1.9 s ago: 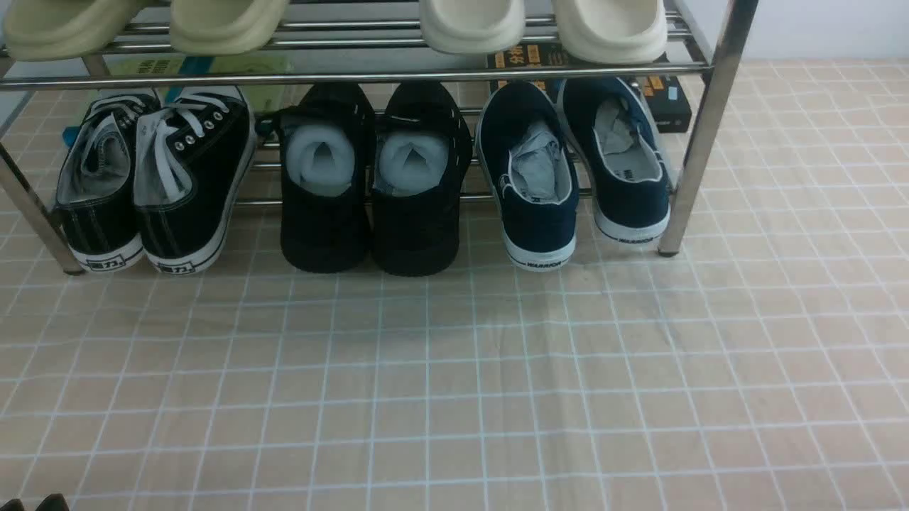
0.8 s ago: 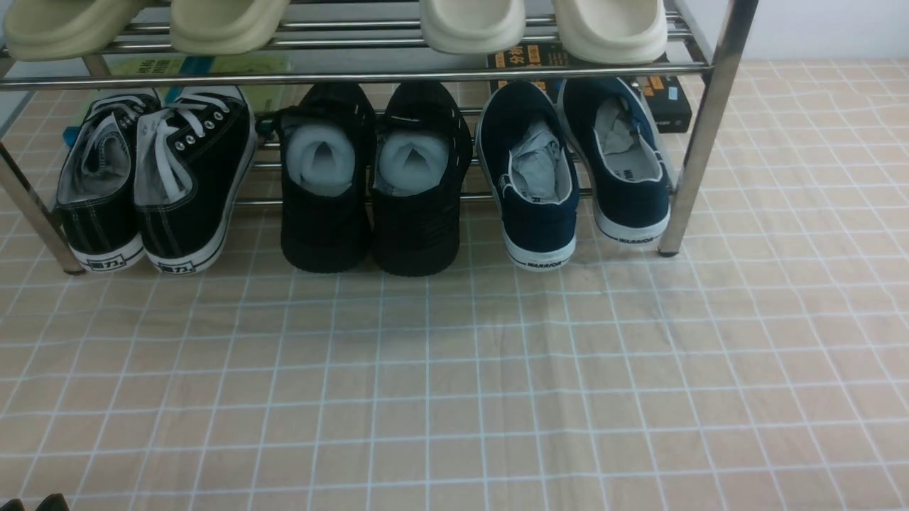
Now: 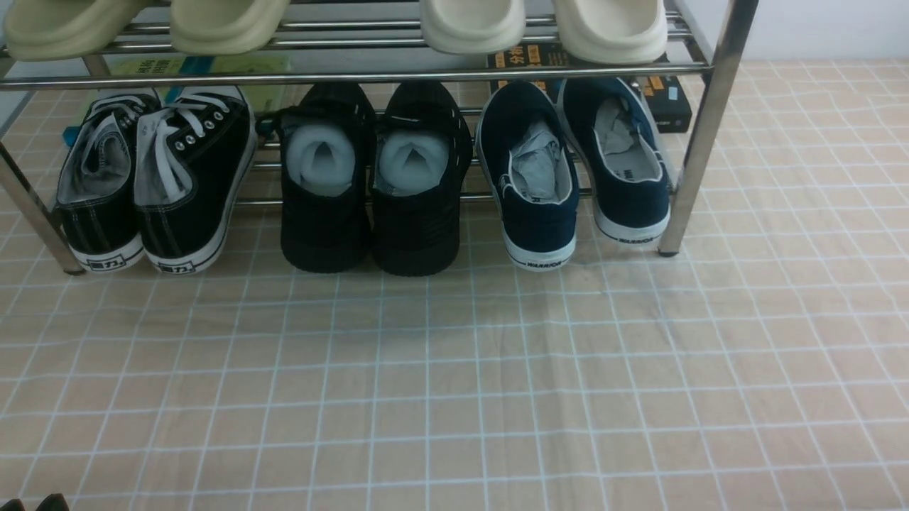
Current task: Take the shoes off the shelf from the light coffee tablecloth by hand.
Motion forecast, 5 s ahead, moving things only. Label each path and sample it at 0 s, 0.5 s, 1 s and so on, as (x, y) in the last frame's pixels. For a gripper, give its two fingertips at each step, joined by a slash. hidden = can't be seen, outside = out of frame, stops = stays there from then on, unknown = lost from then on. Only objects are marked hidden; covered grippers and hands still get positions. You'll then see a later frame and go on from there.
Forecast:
navy slip-on shoe: (528, 175) (528, 175) (528, 175) (528, 175) (528, 175) (532, 179) (571, 219) (602, 328) (601, 378) (552, 341) (521, 343)
robot's right gripper: outside outside outside (584, 250)/(589, 250) (498, 171)/(534, 156) (496, 197)/(516, 188) (562, 196)/(568, 194) (588, 203)/(595, 200) (540, 369)/(547, 366) (520, 339)/(526, 337) (483, 333)/(491, 331)

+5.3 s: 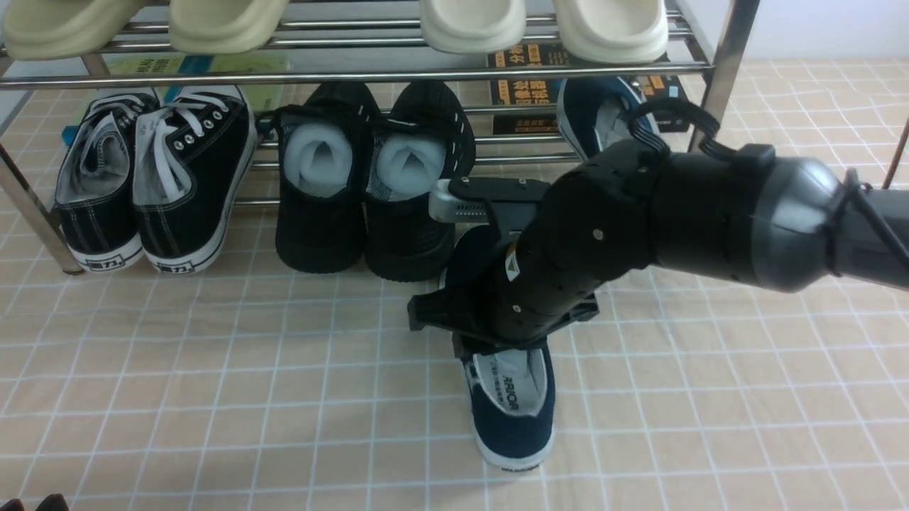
navy slip-on shoe: (616, 158) (616, 158) (616, 158) (618, 160) (616, 163) (615, 162) (615, 162) (621, 166) (657, 193) (681, 248) (658, 291)
robot's right gripper: (457, 346)/(480, 344) (534, 248)/(540, 247) (591, 179)/(605, 176) (570, 184)/(601, 173) (596, 204)/(599, 203) (650, 171)/(650, 171) (613, 175)/(636, 167) (588, 197)/(623, 181) (665, 206)/(669, 205) (673, 322)/(676, 321) (637, 318)/(640, 317)

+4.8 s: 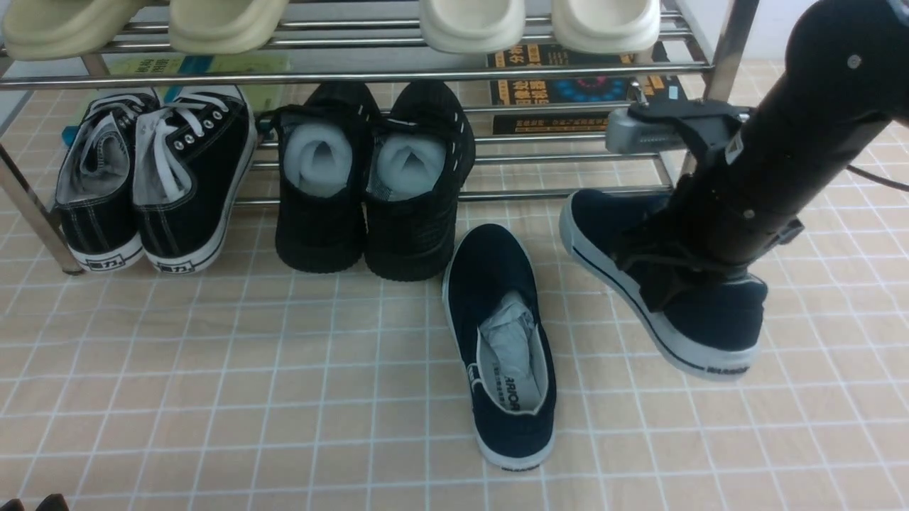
navy slip-on shoe: (665, 282) (649, 304) (633, 313) (616, 322) (606, 328) stops
robot's right gripper: (649, 299)/(653, 299) (625, 340)/(629, 339) (591, 347)/(595, 347) (574, 366)/(585, 365) (569, 308)/(589, 302) (849, 208)/(849, 208) outside outside outside outside outside

